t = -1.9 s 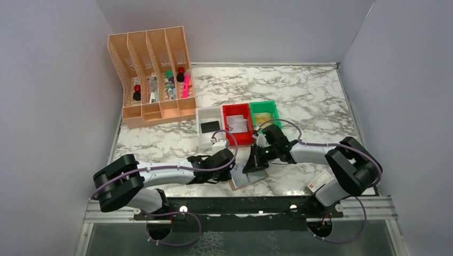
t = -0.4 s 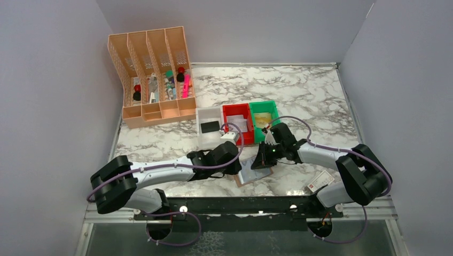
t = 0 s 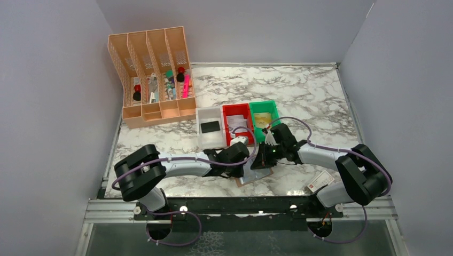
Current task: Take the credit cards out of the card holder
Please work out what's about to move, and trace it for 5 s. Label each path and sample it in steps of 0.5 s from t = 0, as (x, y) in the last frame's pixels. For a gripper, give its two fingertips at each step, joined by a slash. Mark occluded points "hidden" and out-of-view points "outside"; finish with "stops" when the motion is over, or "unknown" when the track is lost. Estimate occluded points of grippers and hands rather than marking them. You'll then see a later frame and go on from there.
silver credit card: (249, 170) (249, 170) (249, 170) (250, 169) (251, 168) (252, 166) (254, 165) (254, 164) (254, 164) (258, 159) (263, 149)
robot's left gripper: (243, 173)/(243, 173) (242, 173)/(242, 173) (242, 173)/(242, 173) (242, 173)/(242, 173) (242, 173)/(242, 173) (242, 173)/(242, 173) (242, 173)/(242, 173) (242, 173)/(242, 173) (242, 173)/(242, 173) (242, 173)/(242, 173) (230, 170)/(232, 171)
robot's right gripper: (252, 167)/(252, 167) (249, 167)/(251, 167) (251, 167)/(251, 167) (252, 166)/(253, 167) (251, 168)/(253, 169) (252, 169)/(252, 169) (259, 166)/(259, 166) (257, 165)/(259, 166) (255, 165)/(257, 166) (258, 166)/(258, 166) (266, 148)/(266, 148)

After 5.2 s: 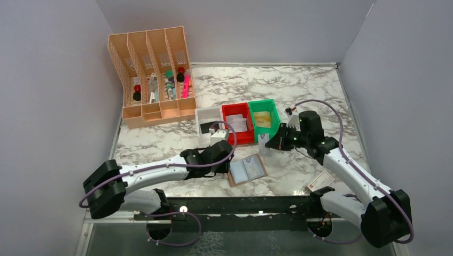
silver credit card: (264, 144) (255, 138) (246, 132) (236, 126) stops
robot's left gripper: (224, 164)/(229, 165) (193, 147)/(207, 144) (176, 138)/(194, 135) (173, 141)/(191, 138) (173, 141)/(191, 139) (174, 141)/(192, 140) (202, 142)/(215, 142) (243, 160)/(251, 162) (246, 171)/(250, 171) (242, 172)/(246, 172) (240, 171)/(244, 171)
robot's right gripper: (266, 144)/(266, 144) (252, 129)/(252, 129) (245, 119)/(245, 119) (239, 120)/(239, 120) (238, 130)/(240, 125) (236, 121)/(241, 115) (250, 161)/(254, 160) (254, 166)/(255, 166) (256, 166)/(257, 166) (256, 164)/(257, 165) (254, 162)/(258, 162)

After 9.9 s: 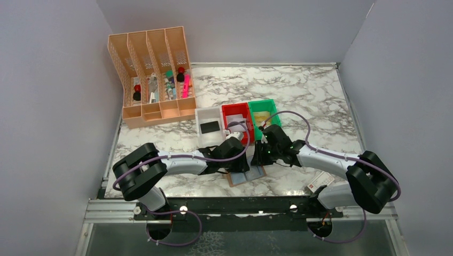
silver credit card: (254, 168) (252, 168) (249, 168) (246, 168) (241, 169) (240, 169) (241, 169) (241, 168) (236, 168) (231, 167) (229, 157)
robot's left gripper: (242, 168)/(248, 168) (242, 168)/(248, 168) (243, 167)/(244, 167) (243, 168)/(243, 168) (236, 170)/(236, 170) (236, 169)/(236, 169) (236, 169)/(237, 169) (238, 167)/(241, 167) (239, 167)/(239, 167) (234, 164)/(234, 164) (223, 155)/(223, 155)
robot's right gripper: (252, 163)/(255, 163) (249, 163)/(253, 163) (249, 163)/(252, 162) (250, 162)/(254, 161) (251, 161)/(254, 161) (248, 163)/(252, 163) (244, 169)/(248, 169) (244, 169)/(248, 169) (244, 169)/(248, 170) (247, 166)/(252, 166) (247, 155)/(255, 156)

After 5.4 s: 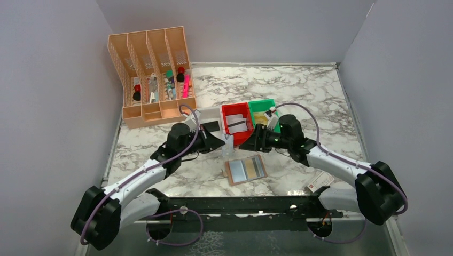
silver credit card: (228, 146) (231, 146) (232, 145) (232, 145) (233, 146) (237, 140) (242, 120) (244, 115) hidden hidden hidden
robot's left gripper: (225, 141)/(225, 141) (228, 141)/(228, 141) (229, 141)/(229, 141) (228, 142)/(228, 142) (228, 143)/(228, 143) (220, 145)/(230, 141) (194, 132)/(213, 130) (182, 137)/(202, 137) stops
robot's right gripper: (240, 146)/(248, 148) (236, 145)/(239, 146) (237, 148)/(238, 148) (237, 148)/(237, 148) (237, 149)/(237, 149) (241, 144)/(241, 144) (248, 116)/(248, 116) (246, 116)/(246, 116) (243, 117)/(244, 116) (241, 130)/(241, 128) (242, 128)/(243, 126)

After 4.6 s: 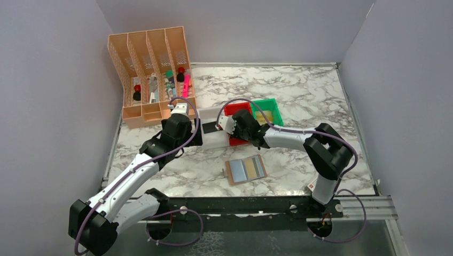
robot's left gripper: (179, 135)/(199, 135) (180, 136)/(200, 136) (197, 139)/(213, 138) (230, 150)/(243, 152) (240, 166)/(251, 168) (243, 168)/(252, 169) (243, 169)/(250, 169) stops
robot's right gripper: (241, 131)/(241, 130) (242, 126)/(244, 124) (247, 137)/(255, 134) (249, 160)/(257, 159) (252, 165)/(257, 165) (250, 164)/(255, 164) (254, 165)/(259, 165) (254, 166)/(260, 165) (250, 164)/(254, 164) stops

